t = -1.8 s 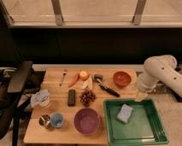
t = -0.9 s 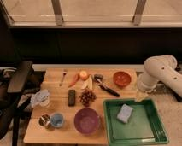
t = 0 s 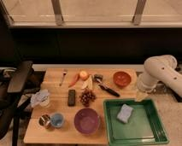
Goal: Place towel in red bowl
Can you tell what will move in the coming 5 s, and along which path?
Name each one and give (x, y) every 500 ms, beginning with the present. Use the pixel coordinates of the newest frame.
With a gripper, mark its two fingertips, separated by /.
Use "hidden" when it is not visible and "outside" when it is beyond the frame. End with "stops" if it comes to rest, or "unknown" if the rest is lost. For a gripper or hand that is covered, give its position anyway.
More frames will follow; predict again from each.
robot's right gripper: (136, 102)/(132, 89) (136, 101)/(132, 88) (120, 99)/(115, 85) (100, 100)/(94, 87) (99, 100)/(93, 87) (97, 99)/(92, 86) (80, 95)/(74, 81) (59, 93)/(51, 79) (46, 95)/(37, 82) (47, 96)/(38, 83) (47, 104)/(39, 92)

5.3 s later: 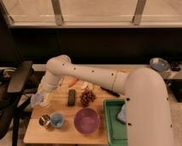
light blue-grey towel: (40, 98) (39, 98) (38, 99) (40, 98) (51, 94) (62, 90) (71, 87) (82, 83) (95, 80) (104, 77) (107, 76)
robot's right gripper: (45, 105)/(37, 93) (44, 106)/(36, 95) (39, 101)/(37, 98) (39, 97)/(38, 96) (51, 88)/(51, 87) (72, 85)/(72, 84) (73, 85)/(72, 84) (78, 83)/(78, 82) (97, 78)/(97, 77) (109, 75)/(109, 74) (109, 75)/(109, 73)

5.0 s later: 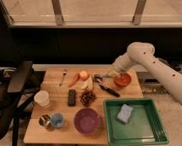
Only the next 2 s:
light blue-grey towel: (107, 76) (118, 73) (120, 73) (121, 76) (121, 78)
robot's right gripper: (109, 75)/(109, 73) (118, 72)/(118, 71) (119, 72)/(120, 70) (118, 78)/(121, 69) (119, 79)/(122, 68)

